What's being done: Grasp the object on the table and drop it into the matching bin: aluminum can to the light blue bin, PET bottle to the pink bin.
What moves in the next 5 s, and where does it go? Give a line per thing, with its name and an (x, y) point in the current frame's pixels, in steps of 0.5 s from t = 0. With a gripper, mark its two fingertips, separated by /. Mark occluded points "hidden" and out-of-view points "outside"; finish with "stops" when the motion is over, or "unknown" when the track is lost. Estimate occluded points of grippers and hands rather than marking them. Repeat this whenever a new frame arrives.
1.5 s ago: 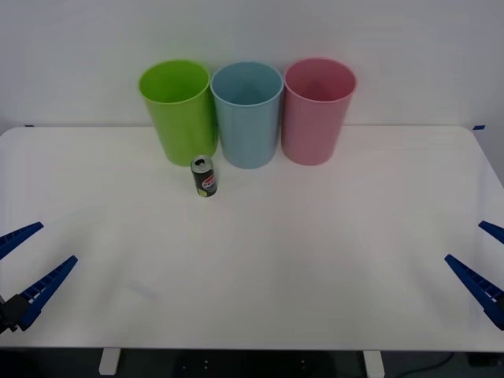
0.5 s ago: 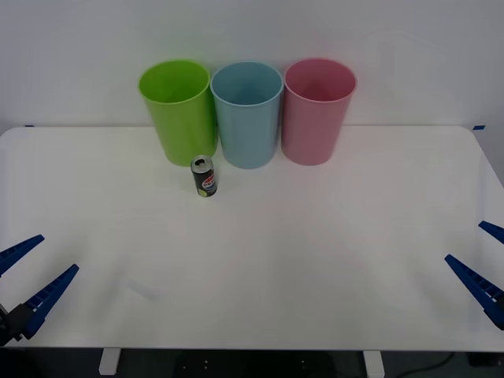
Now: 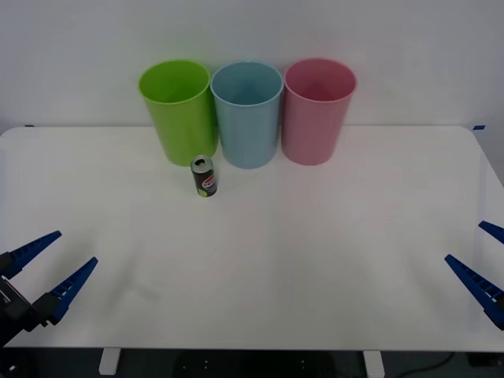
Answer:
robot's left gripper: (92, 261)/(59, 236) (123, 245)/(87, 223) (149, 226)/(114, 208) (168, 212)/(134, 196) (187, 197)/(153, 182) (204, 183)/(170, 170) (222, 182)/(188, 167) (227, 179)/(193, 162) (226, 178)/(192, 161) (214, 172)/(203, 167) (209, 171)/(207, 169)

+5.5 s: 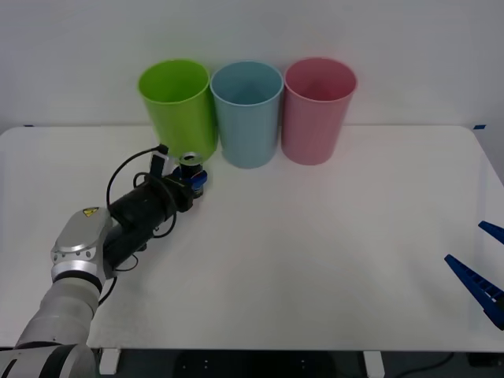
black Pepsi can: (191, 175) (184, 169) (176, 162) (165, 131) (170, 80) (193, 58) (216, 36) (238, 32) (243, 32) hidden hidden
robot's left gripper: (201, 169)/(199, 168) (195, 163)/(193, 162) (187, 154)/(185, 153) (176, 119)/(174, 118) (182, 66)/(180, 65) (201, 35)/(199, 35) (227, 26)/(224, 26) (247, 24)/(244, 24) (255, 25)/(242, 25) (268, 24)/(226, 23) (257, 22)/(217, 23)

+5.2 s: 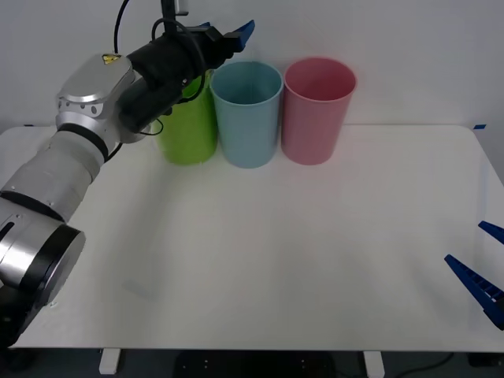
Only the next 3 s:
robot's left gripper: (249, 24)/(210, 25) (235, 31)/(199, 32) (207, 53)/(173, 50) (171, 102)/(140, 86) (123, 147)/(96, 123) (95, 193)/(69, 168) (78, 219)/(53, 192)

